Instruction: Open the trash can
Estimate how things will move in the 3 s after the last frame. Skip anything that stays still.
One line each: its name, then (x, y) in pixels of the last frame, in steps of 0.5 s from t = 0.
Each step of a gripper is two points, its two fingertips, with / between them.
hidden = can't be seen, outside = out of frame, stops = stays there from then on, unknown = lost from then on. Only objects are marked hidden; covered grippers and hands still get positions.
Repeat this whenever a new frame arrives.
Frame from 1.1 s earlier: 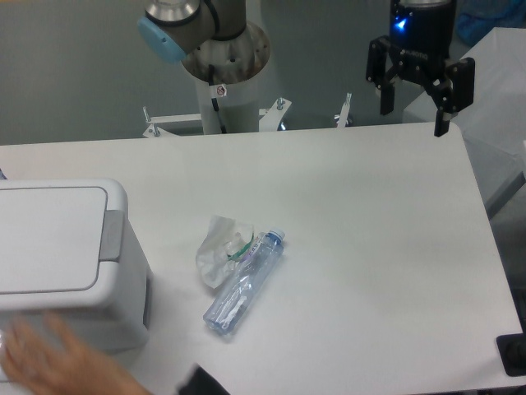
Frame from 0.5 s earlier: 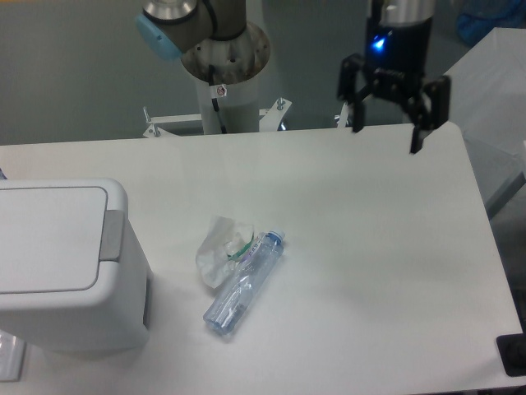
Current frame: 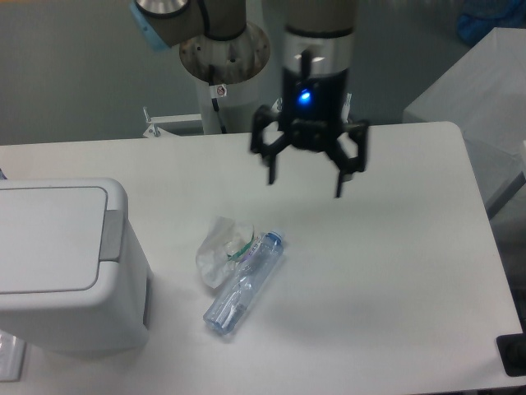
black two-finger gripper: (270, 184)/(338, 197) (176, 218)/(247, 223) (122, 235)/(195, 239) (111, 242)/(183, 247) (122, 244)/(194, 249) (136, 245)/(209, 249) (145, 245)/(219, 249)

